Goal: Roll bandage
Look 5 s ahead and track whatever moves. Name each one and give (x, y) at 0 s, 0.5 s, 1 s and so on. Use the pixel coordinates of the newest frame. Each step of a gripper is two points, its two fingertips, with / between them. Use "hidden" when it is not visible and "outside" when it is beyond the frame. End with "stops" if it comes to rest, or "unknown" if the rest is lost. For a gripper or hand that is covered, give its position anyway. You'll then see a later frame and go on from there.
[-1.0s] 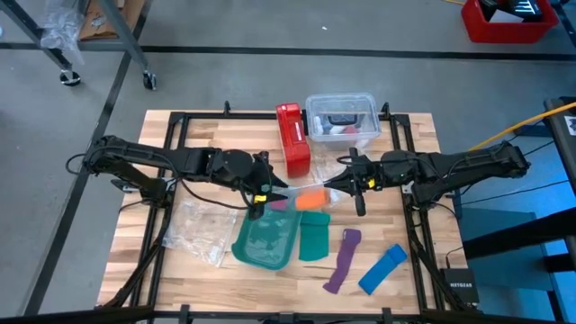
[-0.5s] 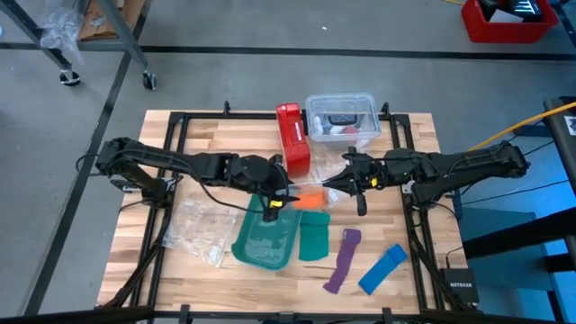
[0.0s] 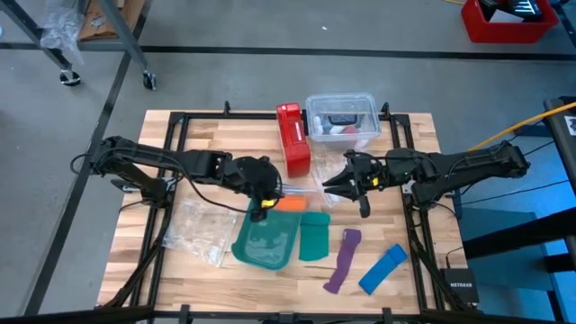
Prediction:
clear zip bag with orange bandage roll: (293, 199) (280, 202) stops
robot's left gripper: (286, 195)/(286, 195) (268, 207)/(268, 207) (269, 207)/(269, 207) (271, 200)/(271, 200) (271, 190)/(273, 198) (242, 169)/(243, 179) (223, 177)/(221, 187) (228, 184)/(227, 194) stops
robot's right gripper: (325, 190)/(324, 185) (325, 192)/(324, 185) (325, 192)/(324, 185) (325, 192)/(324, 185) (326, 191)/(325, 185) (361, 181)/(359, 174) (377, 179)/(376, 173) (359, 191)/(358, 185) stops

